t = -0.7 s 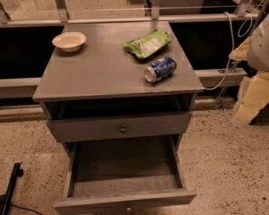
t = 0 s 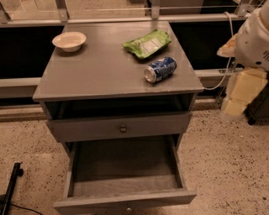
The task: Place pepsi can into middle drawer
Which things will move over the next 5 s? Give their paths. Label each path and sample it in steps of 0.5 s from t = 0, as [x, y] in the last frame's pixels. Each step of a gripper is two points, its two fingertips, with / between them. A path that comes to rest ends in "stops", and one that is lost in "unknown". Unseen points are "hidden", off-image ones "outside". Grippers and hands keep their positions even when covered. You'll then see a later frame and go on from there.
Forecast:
blue pepsi can: [160, 70] [160, 70] [160, 70] [160, 70] [160, 70] [160, 70] [160, 70] [160, 70] [161, 72] [162, 75] [163, 75]
robot gripper with yellow fingers: [227, 119]/[218, 53] [216, 117]/[200, 52] [205, 115]/[181, 52] [198, 108]/[169, 51] [192, 99]/[159, 53] [187, 91]/[154, 52] [184, 81]/[153, 45] [180, 80]/[152, 44] [173, 84]/[153, 56] [168, 85]/[155, 64] [170, 85]/[156, 65]

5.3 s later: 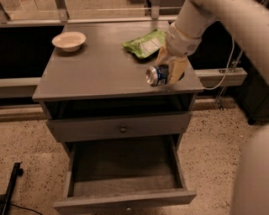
blue pepsi can: [165, 75] [171, 70] [171, 71] [172, 92] [171, 113] [169, 133] [166, 153] [162, 168] [158, 173] [156, 174] [153, 175]
robot gripper with yellow fingers: [170, 85]/[157, 65] [174, 84]/[162, 60] [174, 85]/[163, 60] [173, 106]/[166, 81] [172, 127]/[166, 102] [171, 146]/[164, 123] [168, 165]/[162, 145] [164, 179]/[159, 161] [159, 182]/[156, 166] [156, 183]/[154, 167] [154, 184]/[151, 168]

